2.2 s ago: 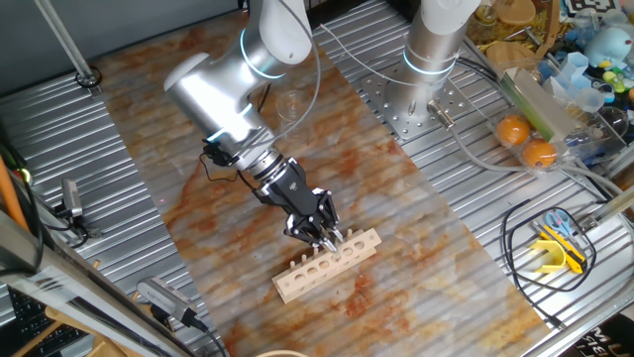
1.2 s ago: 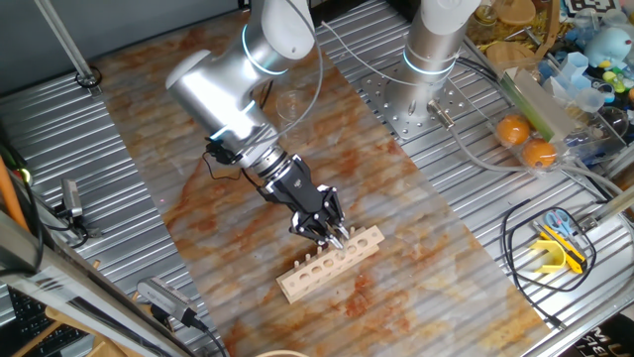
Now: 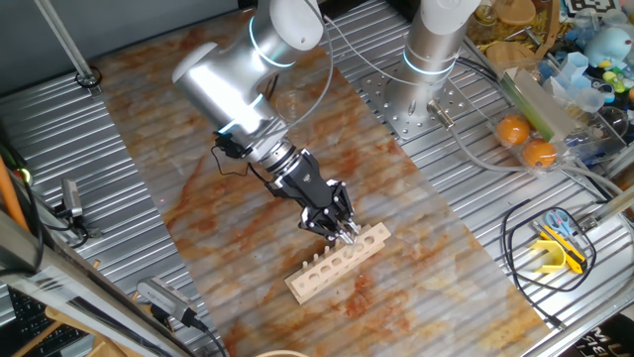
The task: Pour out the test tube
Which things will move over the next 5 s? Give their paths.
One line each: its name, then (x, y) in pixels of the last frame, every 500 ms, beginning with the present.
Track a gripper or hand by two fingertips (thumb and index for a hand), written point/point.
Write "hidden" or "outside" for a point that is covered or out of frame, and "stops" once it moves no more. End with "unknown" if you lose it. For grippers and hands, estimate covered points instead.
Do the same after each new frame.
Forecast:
clear glass test tube: (350, 246) (351, 243) (353, 239) (352, 234) (354, 231) (356, 230) (356, 229) (356, 229) (356, 231) (355, 225) (353, 210)
gripper: (357, 236)/(354, 241) (358, 236)/(355, 241) (359, 226)/(356, 231) (356, 217)/(353, 222) (361, 218)/(357, 223) (362, 215)/(358, 219) (361, 215)/(357, 220) (361, 216)/(357, 220) (363, 218)/(359, 223) (361, 206)/(357, 211) (358, 190)/(354, 195)

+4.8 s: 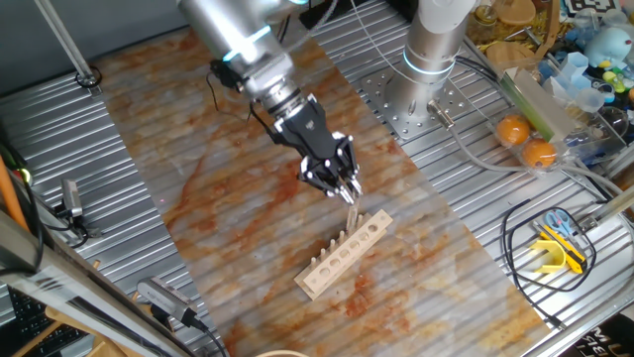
clear glass test tube: (353, 213) (353, 204) (351, 203) (350, 201) (348, 199) (341, 202) (317, 202) (298, 202) (294, 203) (290, 203) (281, 202)
gripper: (359, 196)/(354, 200) (358, 189)/(353, 194) (358, 189)/(353, 193) (357, 191)/(352, 195) (357, 190)/(351, 193) (349, 198)/(344, 201) (324, 196)/(318, 200) (299, 201)/(293, 205) (296, 199)/(290, 203) (295, 201)/(289, 204) (285, 206)/(278, 209)

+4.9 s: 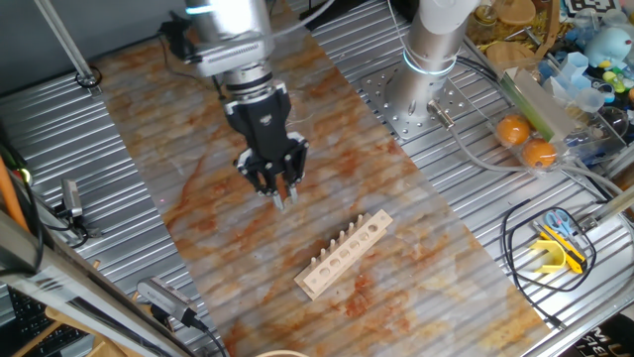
clear glass test tube: (286, 203) (262, 198) (251, 180) (249, 159) (247, 151) (249, 142) (246, 131) (239, 106) (230, 97) (224, 86) (221, 87)
gripper: (291, 203)/(284, 206) (258, 201)/(252, 204) (254, 175)/(247, 178) (254, 142)/(248, 145) (252, 142)/(245, 145) (255, 138)/(249, 141) (251, 124)/(244, 127) (241, 99)/(235, 102) (230, 86)/(225, 90) (232, 75)/(228, 79) (228, 76)/(224, 81)

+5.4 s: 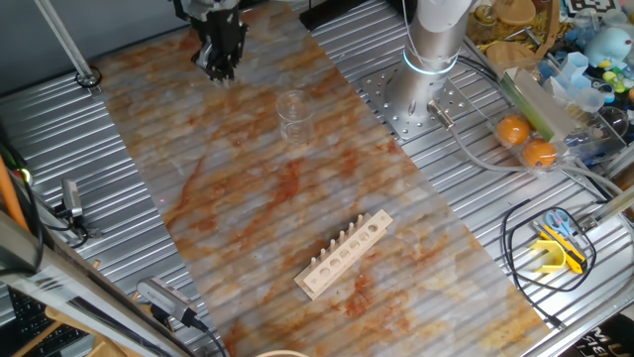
clear glass test tube: (219, 87) (215, 89) (215, 89) (215, 89) (220, 93) (226, 85) (227, 76) (222, 66) (219, 57) (217, 47) (215, 41)
gripper: (229, 81)/(225, 85) (229, 87)/(225, 92) (230, 88)/(226, 92) (230, 87)/(225, 91) (229, 89)/(224, 92) (235, 79)/(230, 82) (233, 69)/(229, 73) (224, 56)/(220, 61) (227, 38)/(222, 42) (221, 40)/(216, 44) (221, 39)/(216, 43)

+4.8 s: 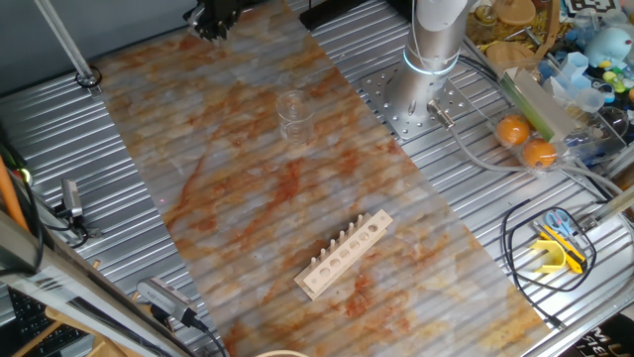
clear glass test tube: (215, 41) (215, 43) (215, 41) (215, 40) (216, 38) (217, 36) (210, 40) (208, 41) (201, 46) (199, 46) (191, 54)
clear glass beaker: (295, 117) (295, 117) (295, 117) (295, 117) (290, 118) (263, 130) (224, 156) (206, 165) (196, 167) stops
human hand with wristwatch: outside (18, 150)/(29, 136) (166, 133)/(183, 118) (243, 135)/(261, 124) (259, 133)/(277, 124) (239, 141)/(253, 136) (193, 161)/(214, 160) (174, 163)/(192, 165) (157, 156)/(175, 159) (80, 140)/(100, 139) (4, 138)/(20, 131)
gripper: (221, 39)/(216, 43) (221, 39)/(216, 42) (221, 38)/(216, 41) (221, 38)/(215, 41) (220, 38)/(214, 39) (220, 34)/(214, 36) (210, 39)/(204, 41) (209, 39)/(203, 41) (205, 40)/(199, 43) (197, 45)/(191, 47) (193, 51)/(187, 52)

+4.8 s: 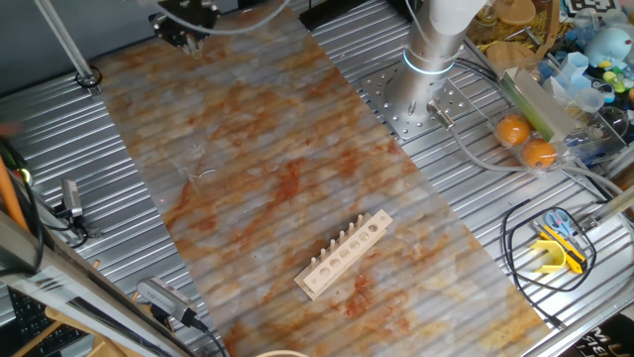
clear glass test tube: (194, 51) (185, 60) (177, 72) (172, 85) (173, 90) (171, 92) (168, 95) (171, 99) (175, 108) (182, 121) (185, 125)
gripper: (195, 48)/(189, 51) (186, 58)/(179, 60) (181, 76)/(174, 77) (180, 90)/(174, 92) (179, 92)/(173, 94) (177, 96)/(171, 97) (175, 98)/(169, 100) (178, 104)/(172, 106) (180, 117)/(174, 119) (181, 125)/(176, 127) (185, 128)/(180, 130)

